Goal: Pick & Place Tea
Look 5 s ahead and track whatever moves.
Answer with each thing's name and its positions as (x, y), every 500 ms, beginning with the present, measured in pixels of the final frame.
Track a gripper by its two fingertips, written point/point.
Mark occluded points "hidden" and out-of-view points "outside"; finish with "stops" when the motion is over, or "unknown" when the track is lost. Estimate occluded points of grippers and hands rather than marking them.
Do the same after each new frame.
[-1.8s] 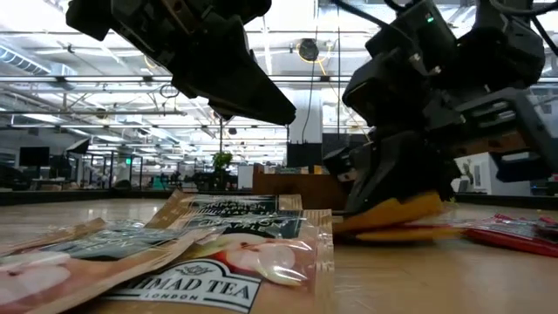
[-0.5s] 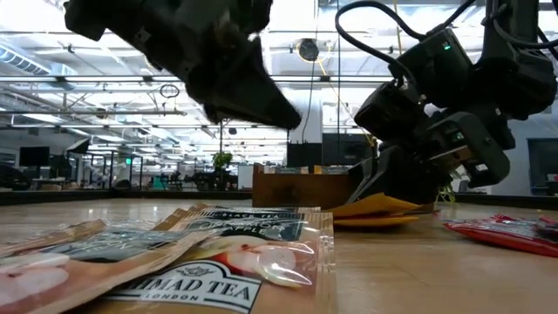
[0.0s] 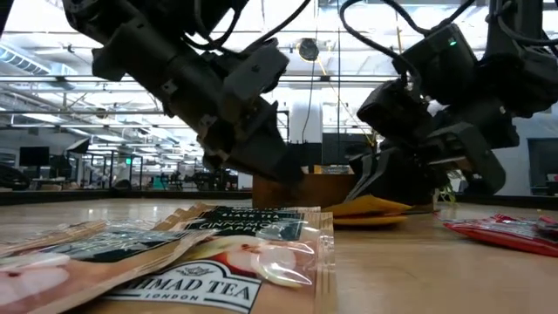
orange mango tea sachet: (363, 207) (366, 212) (364, 212) (361, 211) (359, 211) (360, 211) (361, 210) (360, 189) (359, 162) (348, 127) (339, 119)
robot's left gripper: (301, 184)/(304, 182) (303, 182)/(306, 180) (300, 182)/(304, 181) (295, 188)/(305, 183) (289, 204)/(309, 190) (292, 202)/(311, 188) (313, 224)/(334, 210) (338, 198)/(348, 190) (348, 179)/(349, 179) (323, 124)/(323, 124) (320, 121)/(320, 121)
robot's right gripper: (336, 222)/(336, 222) (342, 179)/(342, 179) (373, 202)/(373, 202) (385, 226)/(385, 226) (387, 229)/(386, 229) (378, 220)/(378, 220) (379, 221)/(378, 221) (380, 227)/(380, 227) (374, 226)/(374, 226) (400, 123)/(400, 123) (391, 74)/(382, 82)

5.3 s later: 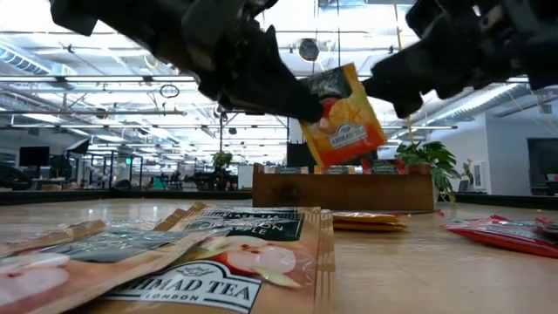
orange mango tea sachet: (341, 116) (344, 112) (349, 111) (348, 115) (343, 125) (343, 128) (338, 160) (340, 172) (339, 184) (338, 189) (338, 189)
robot's left gripper: (323, 116)/(324, 116) (330, 106)/(330, 106) (336, 109)/(336, 109) (334, 112)/(334, 112) (316, 113)/(326, 108) (277, 103)/(285, 101) (276, 107)/(283, 106) (282, 112)/(291, 113) (288, 120)/(298, 119) (287, 131)/(294, 128) (272, 173)/(285, 167)
robot's right gripper: (367, 71)/(356, 87) (350, 77)/(336, 95) (349, 76)/(338, 88) (342, 79)/(342, 79) (338, 101)/(338, 101) (344, 109)/(344, 109) (336, 138)/(336, 138) (344, 156)/(344, 156) (342, 153)/(343, 154) (341, 144)/(338, 144) (402, 125)/(401, 125)

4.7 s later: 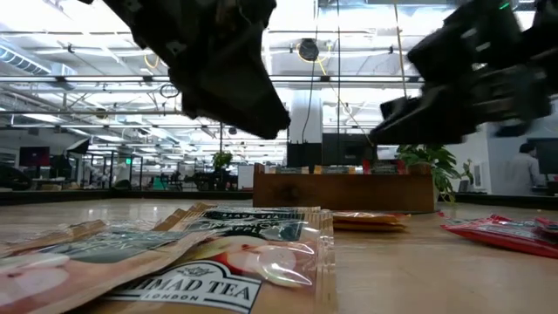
orange mango tea sachet: (359, 218) (354, 214) (351, 210) (355, 205) (359, 203) (356, 203) (353, 203) (352, 192) (352, 178) (351, 152) (343, 74)
orange mango tea sachet: (359, 226) (358, 225) (356, 225) (356, 225) (357, 225) (355, 225) (353, 225) (350, 225) (347, 226) stops
robot's left gripper: (280, 139)/(291, 131) (285, 199)/(299, 196) (285, 205)/(299, 201) (275, 221)/(298, 206) (273, 219)/(297, 197) (282, 189)/(266, 208) (311, 172)/(296, 200) (316, 180)/(305, 202) (313, 190)/(312, 191) (312, 129)/(311, 130) (293, 63)/(292, 64)
robot's right gripper: (369, 140)/(361, 141) (398, 161)/(398, 161) (377, 229)/(377, 229) (378, 237)/(378, 237) (379, 238)/(379, 238) (378, 239)/(378, 239) (374, 235)/(374, 235) (369, 235)/(369, 235) (367, 228)/(367, 228) (336, 146)/(336, 146) (356, 49)/(353, 52)

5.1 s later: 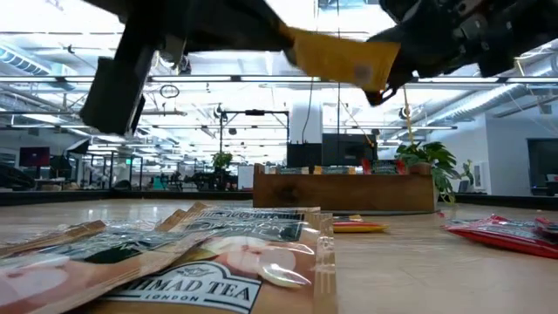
orange mango tea sachet: (342, 58) (360, 37) (379, 26) (391, 27) (395, 31) (387, 45) (371, 67) (385, 77) (406, 70) (419, 89) (421, 148)
robot's left gripper: (298, 44)/(298, 45) (314, 24)/(313, 25) outside/(338, 1) (350, 25)/(350, 25) (353, 26)/(353, 27) (331, 21)/(330, 26) outside (307, 5)/(307, 5) (323, 20)/(323, 15) (330, 60)/(334, 35) (290, 125)/(288, 98)
robot's right gripper: (360, 48)/(354, 54) (364, 31)/(347, 60) (383, 40)/(366, 77) (411, 11)/(386, 54) (419, 23)/(414, 29) (415, 42)/(412, 44) (386, 84)/(384, 85) (383, 94)/(382, 94) (404, 98)/(403, 98) (405, 104)/(404, 104) (438, 171)/(437, 171)

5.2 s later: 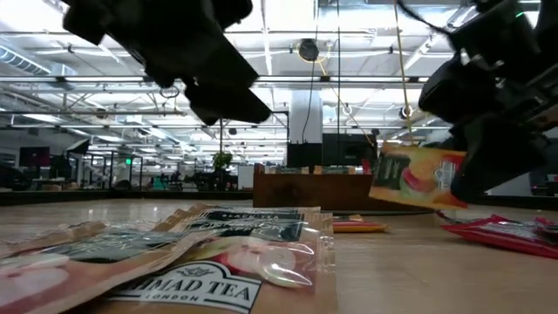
orange mango tea sachet: (418, 177) (410, 186) (402, 195) (394, 200) (391, 221) stops
robot's left gripper: (270, 120)/(258, 90) (225, 134)/(198, 100) (206, 153)/(173, 127) (195, 161)/(165, 131) (203, 169)/(181, 133) (156, 161)/(103, 108) (82, 174)/(19, 106) (68, 270)/(29, 207) (106, 268)/(85, 220) (95, 275)/(59, 240) outside/(24, 312)
robot's right gripper: (442, 201)/(440, 202) (429, 207)/(425, 210) (430, 197)/(416, 210) (419, 141)/(398, 166) (411, 115)/(386, 135) (457, 110)/(393, 151) (518, 90)/(417, 139) (541, 79)/(412, 119) (508, 138)/(401, 160) stops

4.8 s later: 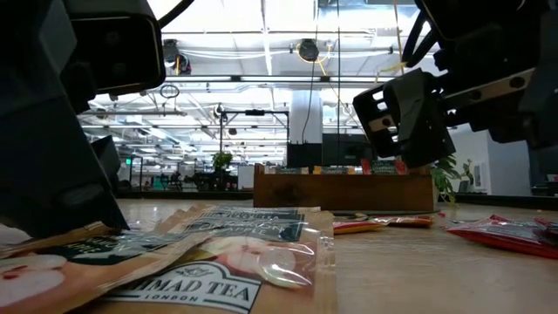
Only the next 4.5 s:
tan cinnamon apple tea sachet: (74, 267) (71, 276) (104, 237) (162, 168) (212, 117) (240, 95) (250, 50) (254, 54) (258, 57) (261, 59)
robot's left gripper: outside/(40, 303) outside (54, 250)/(52, 250) (152, 94)/(151, 93) (204, 52)/(204, 51) (234, 61)/(234, 61) (244, 20)/(244, 20) (255, 24)/(255, 24) (255, 25)/(255, 24) (260, 30)/(260, 29)
robot's right gripper: (507, 136)/(401, 159) (503, 137)/(399, 159) (503, 137)/(399, 159) (495, 152)/(396, 168) (408, 126)/(346, 141) outside/(333, 17) outside/(367, 20) (324, 25)/(313, 47) (281, 40)/(274, 60) (276, 35)/(276, 36)

